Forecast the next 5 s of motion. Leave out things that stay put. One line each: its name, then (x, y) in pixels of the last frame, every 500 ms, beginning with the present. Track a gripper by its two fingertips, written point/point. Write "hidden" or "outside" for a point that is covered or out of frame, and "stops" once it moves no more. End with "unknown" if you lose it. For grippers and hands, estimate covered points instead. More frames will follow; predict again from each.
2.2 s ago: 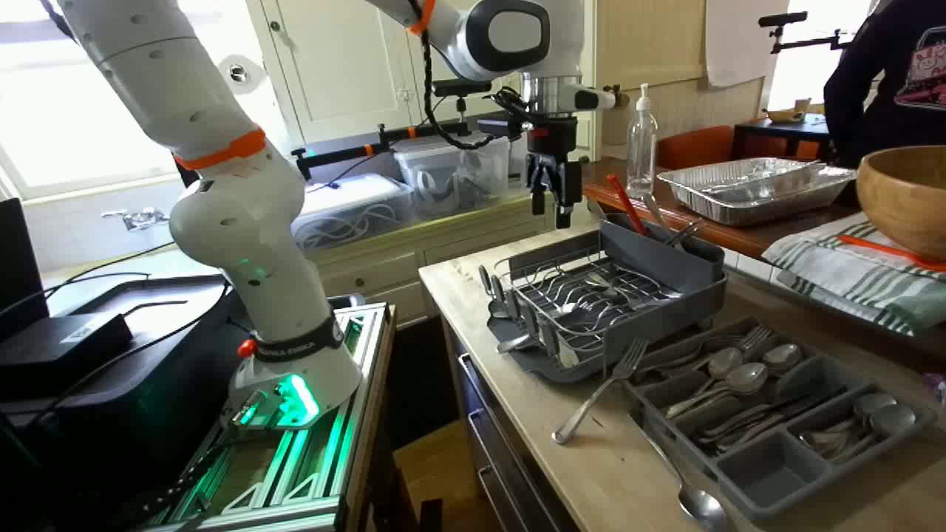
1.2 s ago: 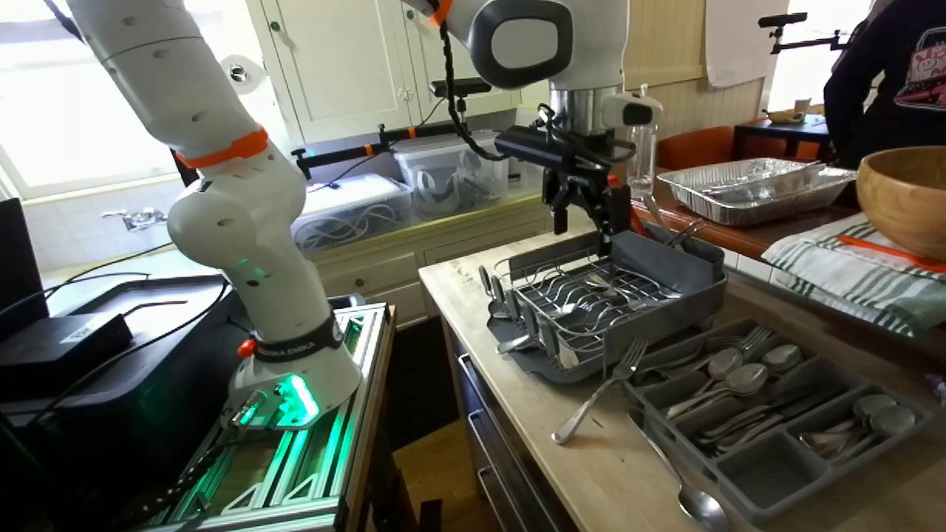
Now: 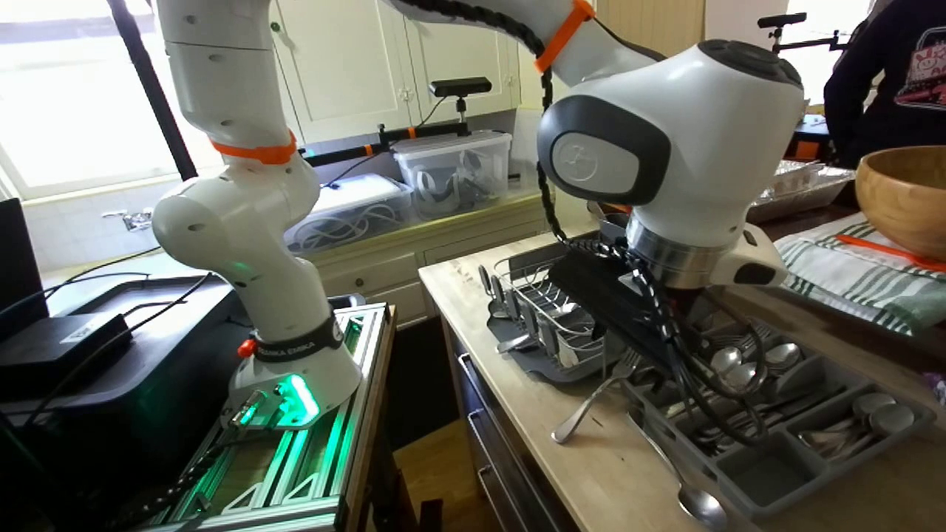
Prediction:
silver fork: (603, 389) (603, 389) (603, 389) (603, 389) (603, 389) (603, 389) (603, 389) (603, 389) (606, 392) (610, 394) (627, 366)
gripper: (655, 390)/(598, 342) (604, 374)/(554, 332) (583, 385)/(539, 341) (596, 404)/(549, 360) (622, 415)/(571, 371) (638, 413)/(584, 372) (622, 426)/(574, 387) (612, 419)/(577, 391) (604, 402)/(595, 395) (609, 401)/(604, 397) (619, 344)/(614, 339)

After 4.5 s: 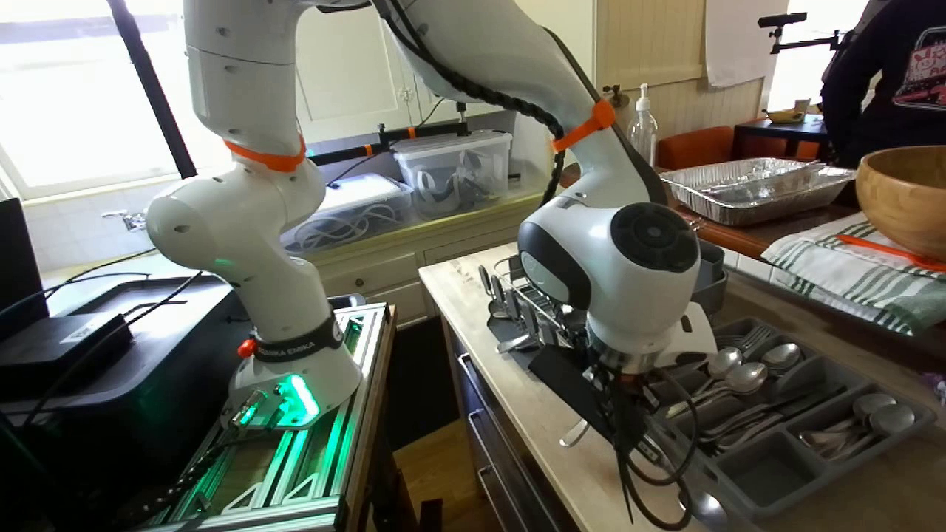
silver fork: (609, 396) (626, 368) (643, 341) (693, 338) (705, 343) (704, 346) (704, 347) (698, 352) stops
gripper: (609, 402)/(604, 398) (618, 348)/(613, 344) (626, 326)/(622, 321) (695, 341)/(690, 336) (708, 358)/(704, 354) (702, 355)/(698, 350) (697, 353)/(693, 349) (692, 357)/(684, 349) (720, 366)/(685, 337) (754, 347)/(700, 311) (705, 301)/(652, 275)

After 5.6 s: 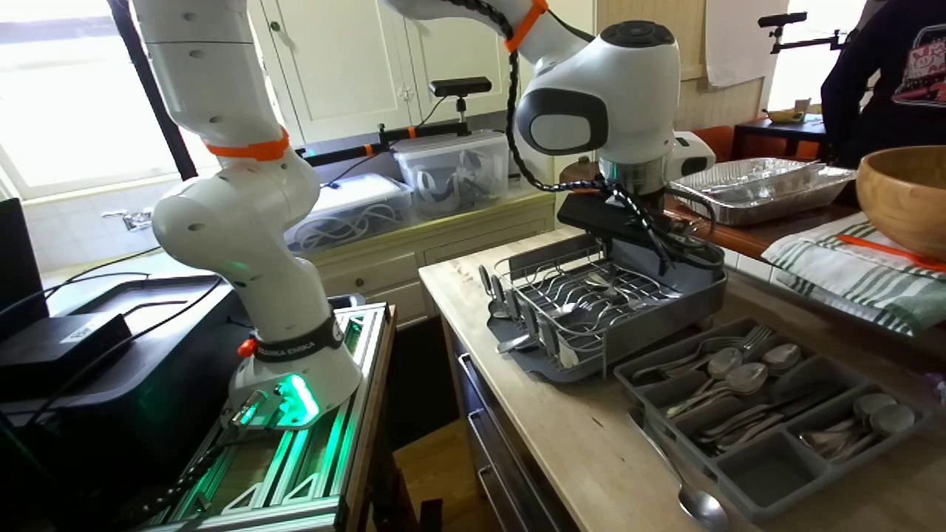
gripper: (661, 273)/(609, 256) (635, 267)/(584, 255) (617, 278)/(564, 267) (612, 280)/(561, 270) (593, 299)/(547, 282) (593, 322)/(549, 301) (595, 327)/(552, 306) (597, 323)/(554, 303) (579, 292)/(542, 271) (581, 297)/(547, 273) (580, 302)/(547, 277)

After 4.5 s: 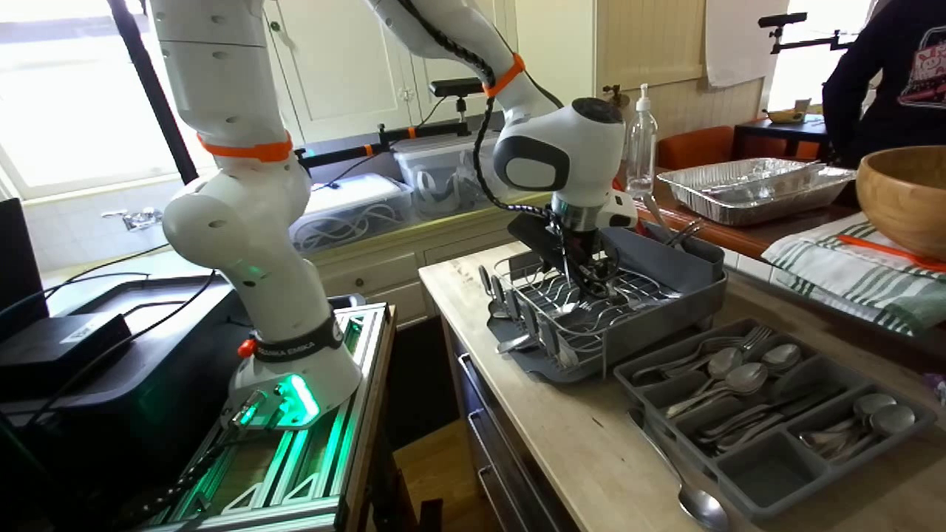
silver spoon: (542, 310) (542, 310) (542, 310) (542, 310) (542, 309) (551, 306) (564, 302) (587, 293) (604, 280) (618, 268) (627, 268)
gripper: (581, 298)/(547, 273) (580, 302)/(547, 277) (581, 308)/(545, 284) (583, 314)/(548, 291) (580, 312)/(560, 299) (576, 309)/(573, 307) (601, 309)/(598, 307) (631, 295)/(629, 293) (651, 275)/(648, 272) (670, 258)/(667, 255) (688, 250)/(685, 247)

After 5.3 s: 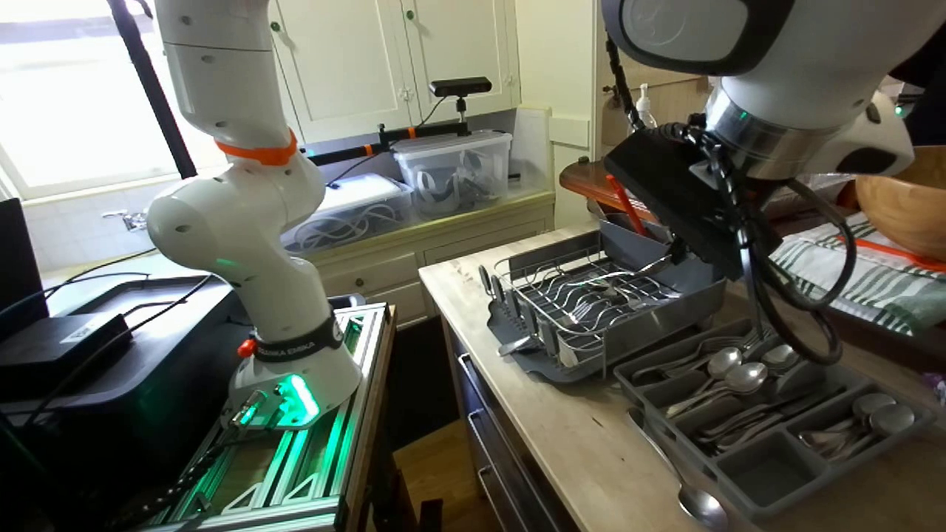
silver spoon: (631, 269) (631, 270) (648, 263) (703, 264) (720, 289) (734, 277) (747, 306) (748, 327) (748, 331) (735, 338) (733, 336)
gripper: (677, 262)/(673, 259) (676, 262)/(673, 259) (689, 231)/(684, 228) (756, 212)/(751, 211) (761, 238)/(756, 238) (771, 220)/(766, 221) (788, 247)/(783, 247) (783, 276)/(778, 276) (786, 280)/(781, 280) (774, 290)/(769, 290) (773, 288)/(768, 288)

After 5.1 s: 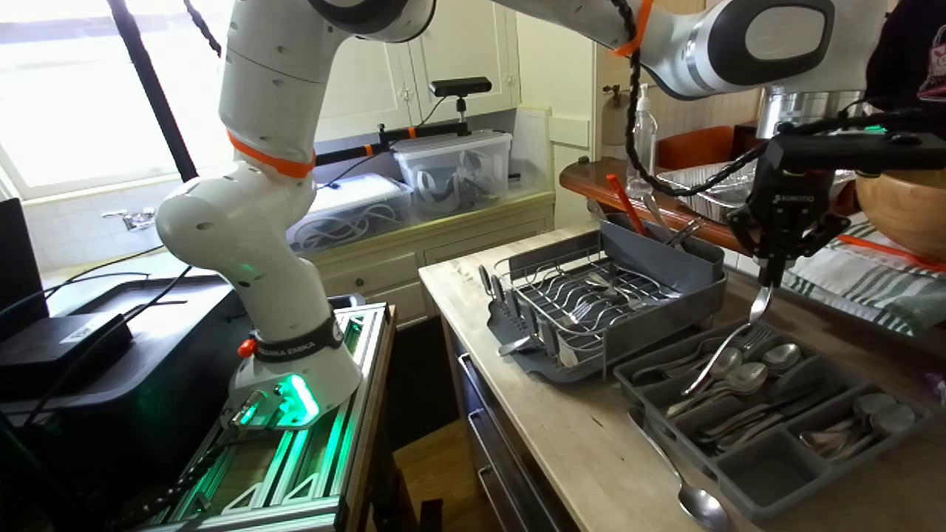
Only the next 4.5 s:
silver spoon: (733, 335) (738, 331) (732, 334) (710, 350) (709, 366) (714, 383) (717, 386) stops
gripper: (774, 287)/(769, 287) (778, 283)/(774, 283) (770, 288)/(766, 288) (740, 311)/(736, 311) (723, 326)/(701, 322) (735, 328)/(680, 312) (732, 302)/(673, 288) (732, 272)/(666, 263) (728, 257)/(665, 252) (717, 210)/(661, 217)

